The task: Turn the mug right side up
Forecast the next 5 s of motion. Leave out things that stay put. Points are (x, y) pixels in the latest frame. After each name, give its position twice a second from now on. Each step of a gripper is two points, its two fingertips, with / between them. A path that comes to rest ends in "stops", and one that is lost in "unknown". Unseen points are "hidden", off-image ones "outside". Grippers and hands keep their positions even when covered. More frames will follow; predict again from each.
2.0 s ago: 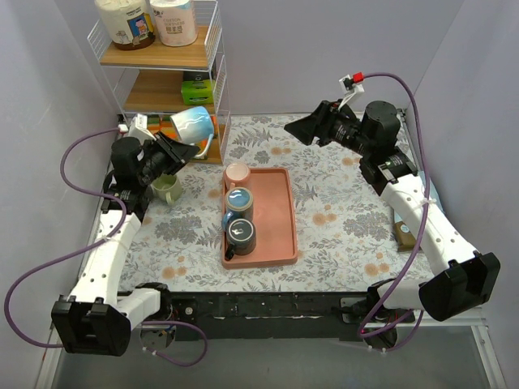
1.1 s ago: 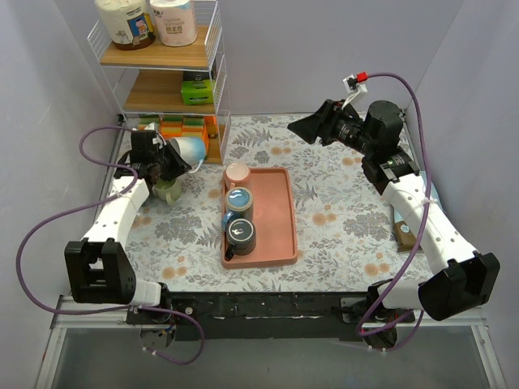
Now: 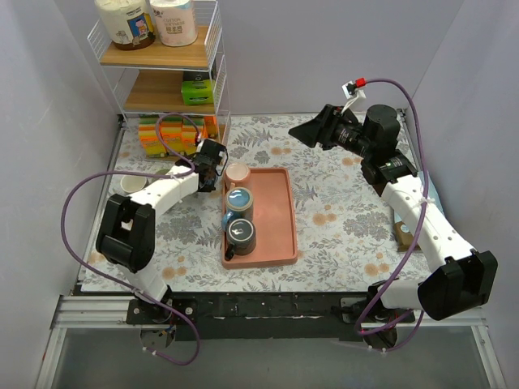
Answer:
robot's left gripper: (196, 187)/(199, 187) (188, 191)/(192, 192) (192, 191)/(196, 192) (183, 186)/(209, 191) (190, 165)/(221, 163) (220, 227)/(242, 229) (223, 252)/(246, 253) (229, 248)/(244, 248) (239, 248)/(248, 248) (235, 249)/(248, 250) (239, 242)/(248, 242)
robot's right gripper: (290, 130)/(301, 130) (291, 132)/(302, 131) (292, 134)/(303, 135) (292, 134)/(303, 134) (292, 137)/(305, 138) (292, 144)/(305, 146) (292, 146)/(305, 149) (292, 147)/(305, 149) (293, 148)/(306, 151) stops

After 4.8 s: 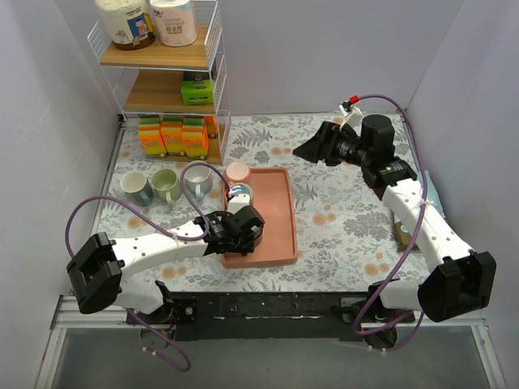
dark grey mug: (248, 232) (250, 230) (257, 224) (272, 197) (284, 120) (294, 95) (294, 91) (291, 92) (285, 91) (279, 91) (277, 93)
robot's left gripper: (237, 243)/(248, 243) (245, 241)/(248, 241) (251, 236)/(254, 237) (264, 211)/(268, 212) (279, 137)/(282, 136) (290, 114)/(293, 114) (291, 112)/(294, 112) (290, 115)/(293, 115) (284, 114)/(287, 113) (282, 113)/(285, 112) (278, 115)/(281, 114)
robot's right gripper: (294, 151)/(307, 152) (296, 150)/(309, 152) (296, 150)/(309, 152) (311, 140)/(322, 144) (308, 143)/(309, 145) (300, 136)/(294, 141) (299, 122)/(293, 127) (295, 117)/(291, 121) (288, 114)/(283, 121) (283, 117)/(283, 117) (282, 117)/(281, 117)

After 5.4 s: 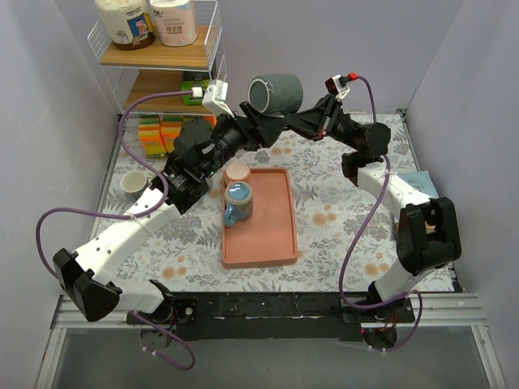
dark grey mug: (276, 95) (286, 88) (312, 92) (323, 105) (313, 127) (307, 144) (308, 152) stops
robot's left gripper: (270, 120)/(287, 118) (250, 132)/(276, 130) (230, 131)/(258, 130) (232, 137)/(260, 136) (232, 139)/(261, 137) (233, 141)/(262, 140) (234, 158)/(264, 156) (224, 177)/(255, 175) (218, 214)/(246, 214) (220, 216)/(241, 219) (229, 211)/(240, 213)
robot's right gripper: (283, 119)/(282, 119) (293, 111)/(292, 111) (318, 111)/(318, 112) (332, 121)/(334, 121) (319, 140)/(321, 140) (317, 153)/(319, 152) (317, 161)/(319, 160) (306, 161)/(327, 155) (300, 142)/(323, 138) (301, 143)/(322, 140) (303, 149)/(324, 147)

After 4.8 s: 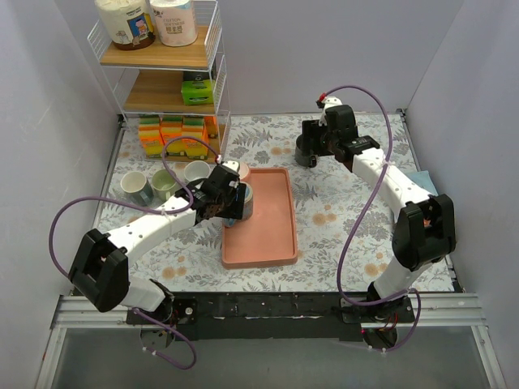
blue butterfly mug: (238, 202) (239, 202) (246, 197) (255, 166) (265, 136) (274, 118) (274, 109) (269, 107) (268, 103) (268, 89) (278, 84)
robot's left gripper: (223, 209)/(240, 212) (233, 213)/(238, 214) (237, 208)/(242, 209) (246, 183)/(251, 183) (258, 144)/(263, 143) (266, 134)/(271, 134) (267, 125)/(272, 124) (263, 127)/(267, 126) (261, 125)/(269, 123) (251, 126)/(270, 126) (249, 128)/(270, 129)
robot's right gripper: (302, 148)/(323, 145) (305, 148)/(326, 146) (302, 149)/(323, 148) (308, 150)/(323, 154) (287, 161)/(287, 165) (276, 143)/(271, 154) (269, 134)/(267, 136) (267, 134)/(266, 136) (268, 131)/(267, 132) (269, 113)/(268, 113) (275, 106)/(274, 106)

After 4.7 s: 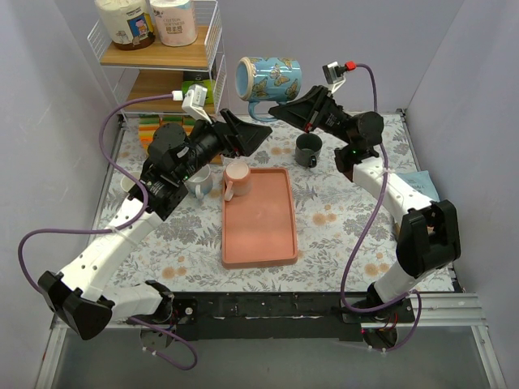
blue butterfly mug: (268, 83) (283, 85) (294, 95) (293, 138) (293, 185) (293, 160) (301, 154) (323, 151) (345, 148) (359, 145) (340, 146)
robot's left gripper: (251, 128)/(271, 127) (246, 129)/(268, 130) (242, 131)/(266, 132) (268, 149)/(288, 149) (277, 194)/(287, 192) (270, 180)/(290, 182) (261, 170)/(284, 172) (257, 162)/(281, 164) (252, 158)/(277, 160) (249, 157)/(275, 158) (247, 158)/(273, 159)
robot's right gripper: (271, 109)/(270, 108) (283, 107)/(283, 106) (297, 120)/(297, 120) (304, 153)/(303, 154) (295, 194)/(295, 197) (297, 170)/(296, 171) (307, 165)/(306, 167) (337, 162)/(337, 164) (364, 152)/(365, 155) (355, 153)/(358, 155) (340, 151)/(343, 152)

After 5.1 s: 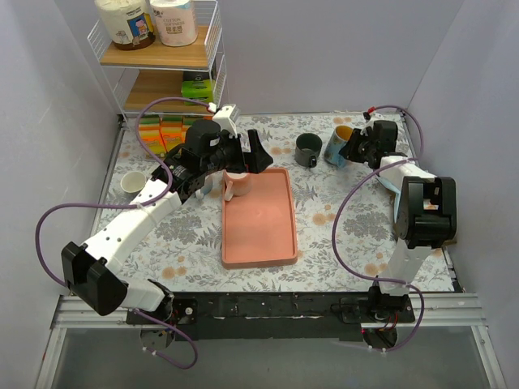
pink mug: (238, 179) (238, 179) (238, 179) (238, 179) (238, 179) (238, 179) (238, 177) (238, 177) (253, 149) (258, 135) (264, 122)
robot's left gripper: (247, 158)/(272, 159) (246, 158)/(272, 159) (234, 158)/(262, 158) (226, 191)/(249, 192) (224, 194)/(240, 194) (232, 191)/(238, 192) (234, 190)/(237, 190) (236, 190)/(239, 190) (251, 165)/(254, 165) (261, 141)/(263, 141) (266, 139)/(267, 139)
robot's right gripper: (341, 152)/(344, 152) (329, 152)/(344, 151) (334, 139)/(359, 140) (327, 134)/(351, 136) (324, 141)/(345, 143) (323, 144)/(343, 147) (322, 148)/(342, 151) (319, 150)/(338, 154) (300, 160)/(307, 162) (276, 154)/(274, 155) (262, 147)/(259, 147)

